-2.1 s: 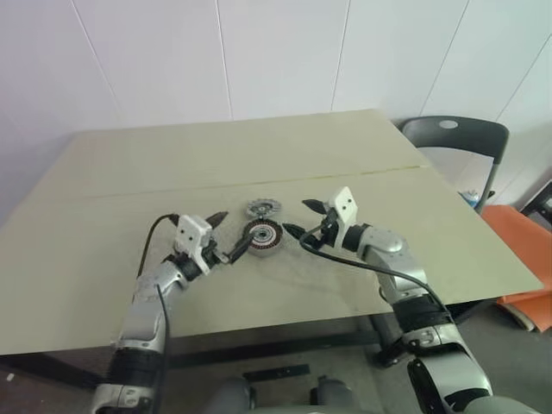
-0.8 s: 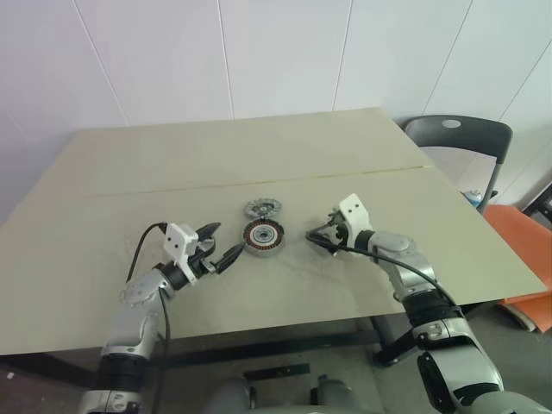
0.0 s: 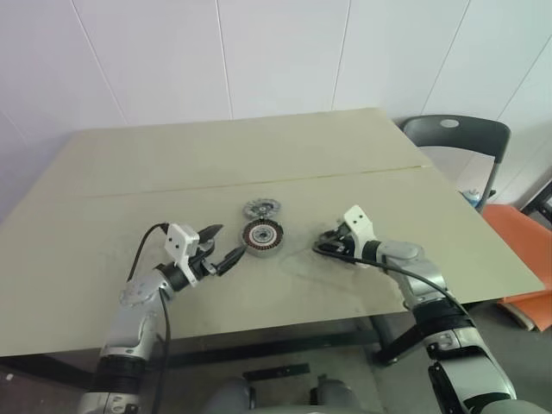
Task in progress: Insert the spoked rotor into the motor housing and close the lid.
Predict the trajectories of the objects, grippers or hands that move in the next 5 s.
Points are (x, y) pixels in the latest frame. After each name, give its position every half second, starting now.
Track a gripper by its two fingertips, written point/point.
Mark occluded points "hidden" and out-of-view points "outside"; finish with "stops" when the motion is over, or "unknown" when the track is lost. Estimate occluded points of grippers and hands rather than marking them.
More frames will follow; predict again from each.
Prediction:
right gripper: (319, 236)/(315, 245) (293, 235)/(292, 240) (249, 216)/(248, 221) (247, 226)/(245, 231) (256, 229)/(255, 234) (258, 229)/(257, 234) (260, 229)/(259, 234) (261, 225)/(260, 231) (261, 223)/(260, 230) (259, 227)/(258, 233) (260, 228)/(259, 233)

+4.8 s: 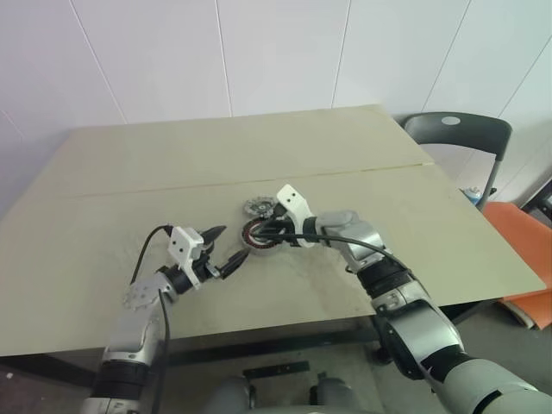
round silver motor lid: (260, 207) (260, 207) (260, 207) (260, 207) (260, 207) (260, 207) (260, 207) (263, 208) (267, 208) (272, 208) (280, 206)
right gripper: (260, 227)/(259, 233) (260, 229)/(259, 234) (260, 228)/(259, 233) (259, 228)/(258, 233) (258, 229)/(257, 234) (260, 224)/(259, 229) (260, 224)/(259, 229) (257, 231)/(252, 241) (252, 228)/(247, 239) (257, 226)/(253, 235) (267, 225)/(265, 232)

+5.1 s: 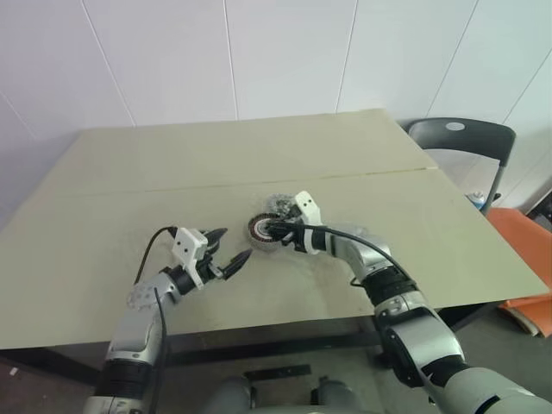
round motor housing with copper windings: (268, 231) (268, 229) (264, 230) (263, 230) (262, 230) (262, 229) (260, 232) stops
right gripper: (269, 224)/(267, 231) (280, 217)/(278, 223) (262, 223)/(260, 227) (259, 224)/(257, 229) (258, 225)/(255, 230) (257, 225)/(255, 233) (258, 228)/(251, 241) (265, 227)/(250, 249) (269, 227)/(251, 253) (265, 213)/(255, 230) (262, 224)/(255, 235)

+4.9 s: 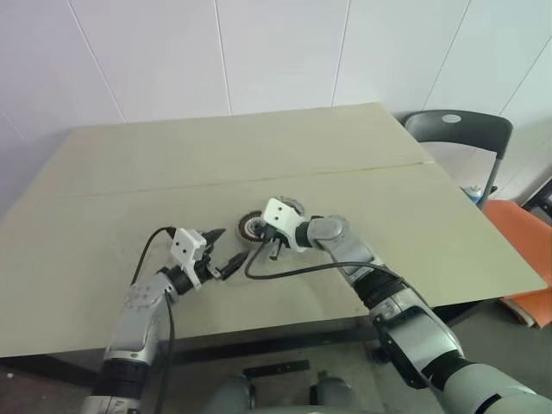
round motor housing with copper windings: (257, 229) (259, 230) (259, 231) (260, 230) (262, 228) (263, 226) (263, 238) (266, 251) (269, 260) stops
round silver motor lid: (286, 209) (292, 214) (293, 214) (295, 213) (299, 210) (302, 208) (299, 224) (304, 238) (309, 246) stops
right gripper: (260, 223)/(256, 233) (271, 224)/(253, 245) (271, 225)/(249, 248) (276, 224)/(254, 248) (279, 221)/(261, 246) (281, 219)/(269, 243) (284, 230)/(273, 255) (273, 235)/(263, 254) (254, 233)/(251, 248) (265, 229)/(273, 235) (261, 248)/(263, 255)

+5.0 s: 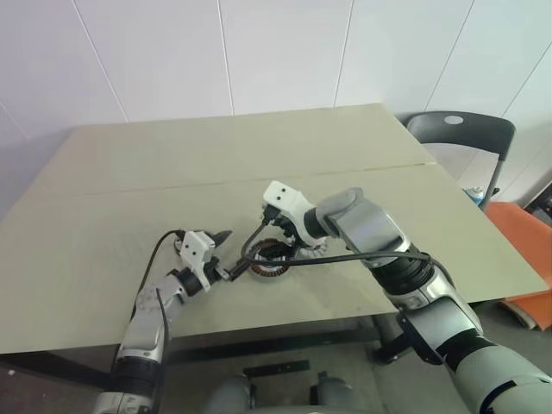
left gripper: (232, 231)/(254, 256) (220, 220)/(244, 245) (215, 216)/(241, 240) stops

